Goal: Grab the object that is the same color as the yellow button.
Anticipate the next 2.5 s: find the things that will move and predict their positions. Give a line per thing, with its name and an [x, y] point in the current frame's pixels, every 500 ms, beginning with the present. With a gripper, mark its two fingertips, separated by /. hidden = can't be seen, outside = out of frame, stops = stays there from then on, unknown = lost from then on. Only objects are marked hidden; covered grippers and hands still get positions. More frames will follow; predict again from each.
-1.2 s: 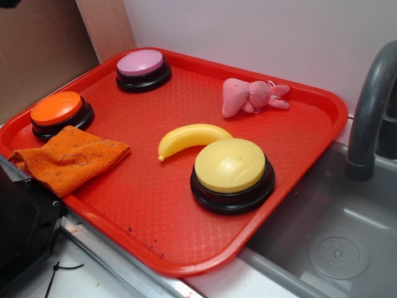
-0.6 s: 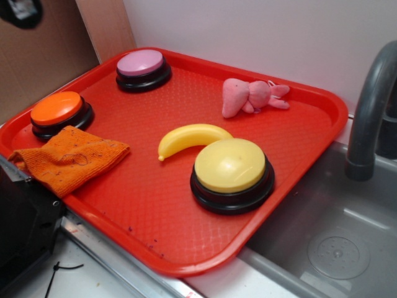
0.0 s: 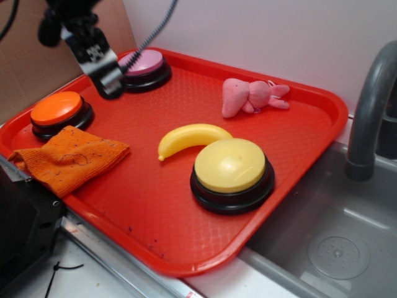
yellow toy banana: [192, 137] [192, 137] [192, 135] [192, 130] [183, 113] [172, 94]
robot's right gripper: [103, 59]/[124, 83] [155, 91]/[179, 117] [171, 112]/[193, 138] [178, 121]/[199, 147] [188, 128]/[203, 148] [168, 113]/[182, 126]

